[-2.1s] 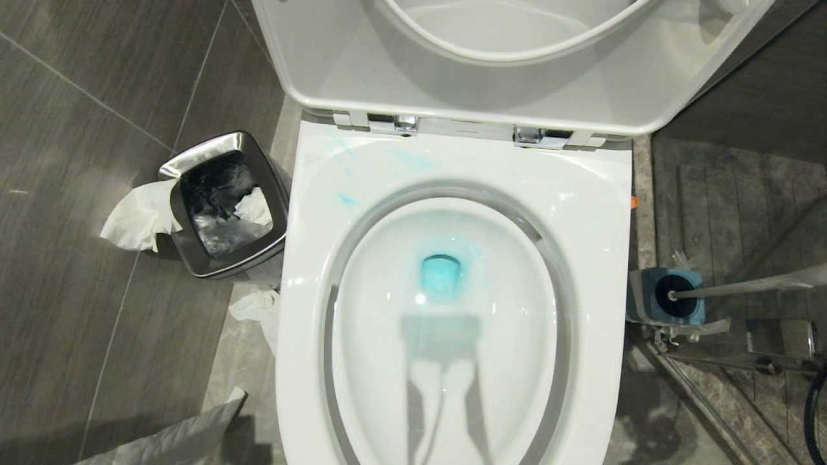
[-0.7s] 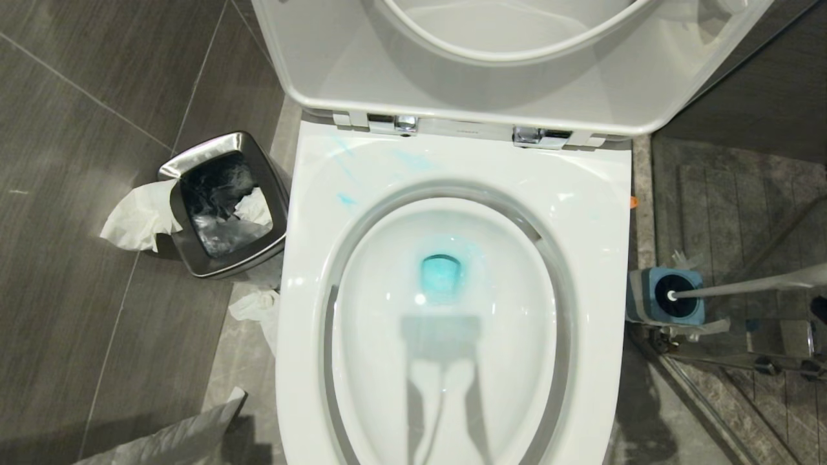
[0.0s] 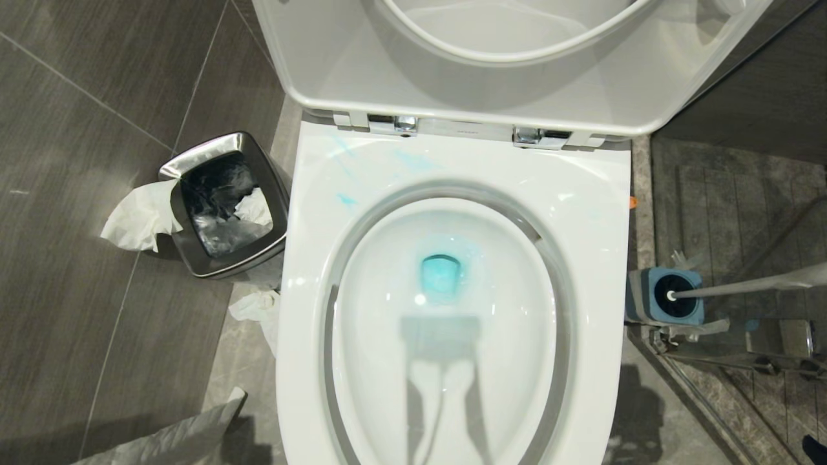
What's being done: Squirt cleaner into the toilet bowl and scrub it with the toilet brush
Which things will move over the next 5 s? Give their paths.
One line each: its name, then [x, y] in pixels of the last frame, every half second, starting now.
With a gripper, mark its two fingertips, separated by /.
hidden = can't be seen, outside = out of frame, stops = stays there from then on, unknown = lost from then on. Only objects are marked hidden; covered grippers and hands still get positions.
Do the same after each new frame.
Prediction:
robot's right gripper: [813, 443]/outside [789, 386]/outside [778, 323]/outside [745, 322]/[816, 317] [729, 326]/[801, 317] [729, 296]/[804, 291] [707, 279]/[777, 271] [707, 270]/[779, 263] [714, 265]/[789, 258] [727, 271]/[774, 266] [746, 265]/[757, 264]

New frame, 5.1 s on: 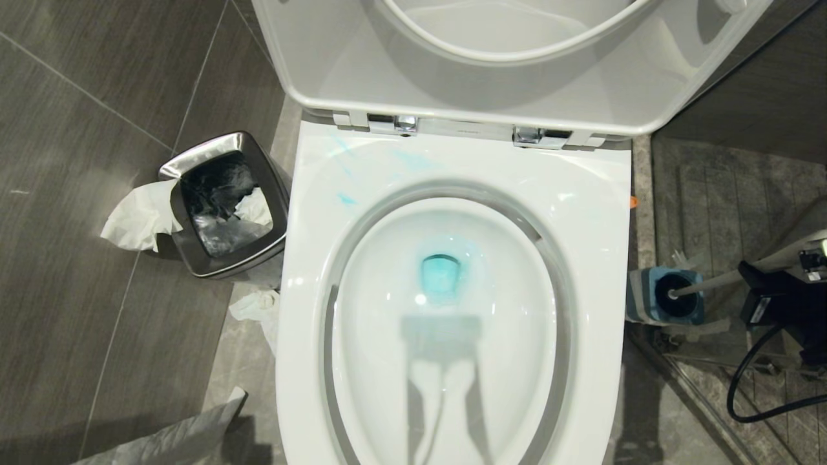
robot's right gripper: [747, 265]/[757, 264] [759, 280]/[770, 279] [812, 282]/[814, 282] [803, 316]/[804, 315] [784, 337]/[786, 336] [760, 337]/[788, 337] [743, 297]/[804, 298] [729, 268]/[799, 266] [722, 259]/[769, 256] [738, 254]/[750, 253] [743, 274]/[756, 273]

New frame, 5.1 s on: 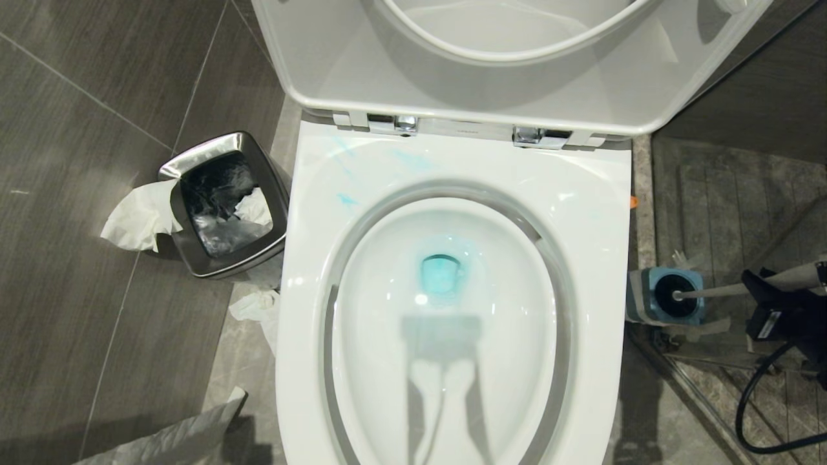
toilet brush with white handle and dark bristles: [748, 287] [749, 282] [761, 274] [767, 227] [770, 212] [773, 205] [775, 199] [776, 202] [777, 204] [777, 206] [772, 199]
robot's right gripper: [746, 275]/[759, 274] [806, 252]/[821, 251] outside outside outside outside outside outside outside outside outside

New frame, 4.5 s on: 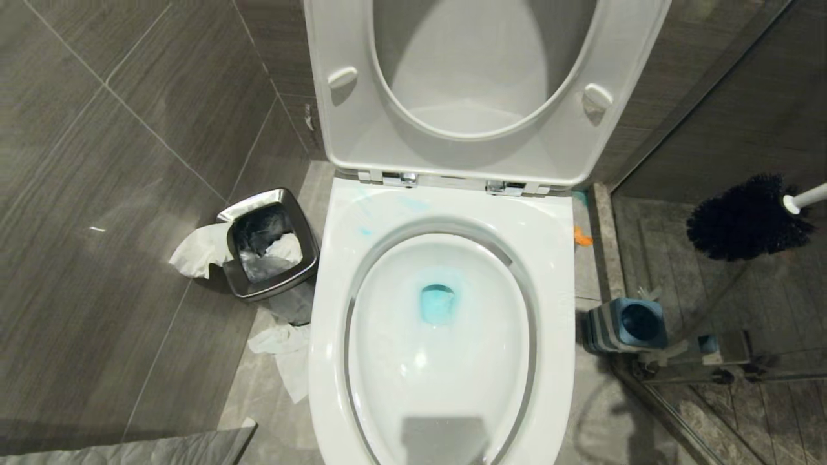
toilet brush with white handle and dark bristles: [778, 207] [772, 199] [732, 196] [642, 198] [551, 199] [497, 222] [469, 258] [441, 295] [454, 265] [462, 254] [453, 277]
robot's right gripper: outside outside outside [795, 38]/[808, 42] [568, 125]/[580, 126] [486, 182]/[497, 181] [457, 235]/[466, 234] [438, 266]/[447, 265] [447, 236]/[456, 236] [475, 204]/[485, 204] [448, 250]/[457, 250]

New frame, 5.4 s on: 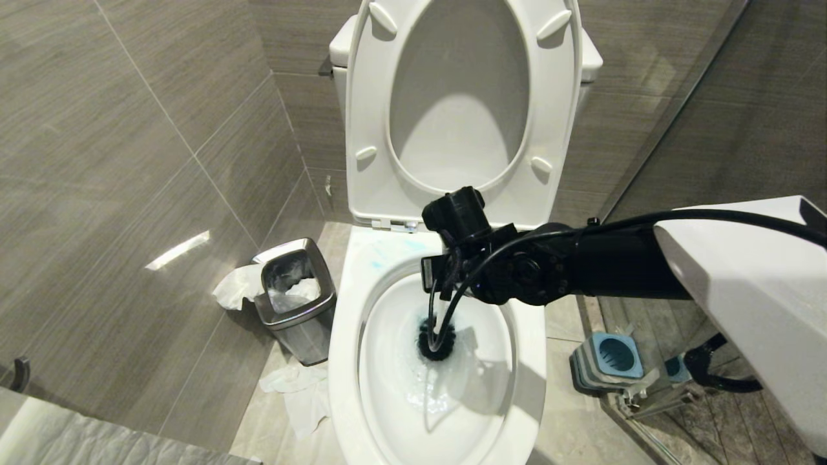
toilet brush with white handle and dark bristles: [442, 297] [463, 247] [474, 247] [459, 260] [440, 289] [461, 316] [465, 281] [421, 285] [446, 303] [490, 283] [462, 307]
robot's right gripper: [443, 264]/[451, 263] [461, 223]/[472, 222] [476, 215]/[488, 214] [465, 231]/[475, 230] [434, 247]/[443, 246] [458, 300]/[469, 297] [478, 245]/[489, 244] [392, 258]/[404, 255] [464, 295]/[475, 291] [486, 226]/[497, 224] [407, 269]/[417, 265]

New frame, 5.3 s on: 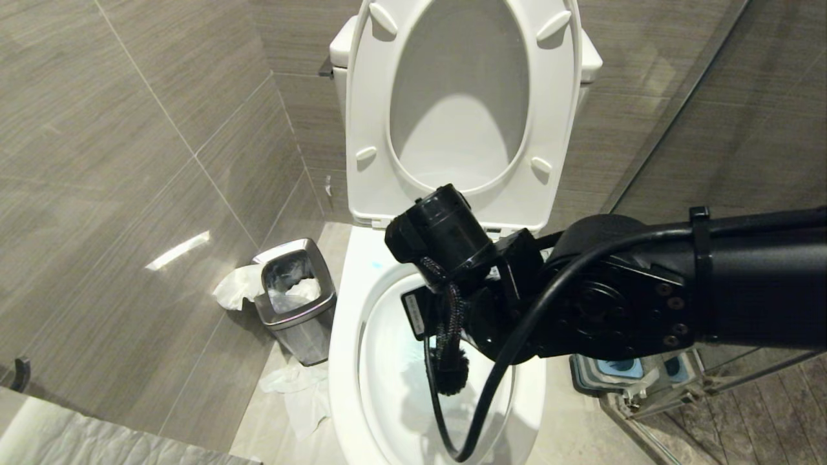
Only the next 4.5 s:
toilet brush with white handle and dark bristles: [443, 323] [477, 326] [444, 327] [413, 288] [443, 294] [450, 282] [451, 284] [453, 306] [465, 294] [473, 285]
robot's right gripper: [433, 291]/[444, 287] [479, 294]/[491, 290] [440, 309]/[451, 305] [409, 255]/[418, 252] [468, 264]/[477, 260] [414, 249]/[425, 246] [464, 253]/[473, 249] [426, 248]/[437, 245] [439, 236]/[448, 233] [445, 279]/[455, 274]

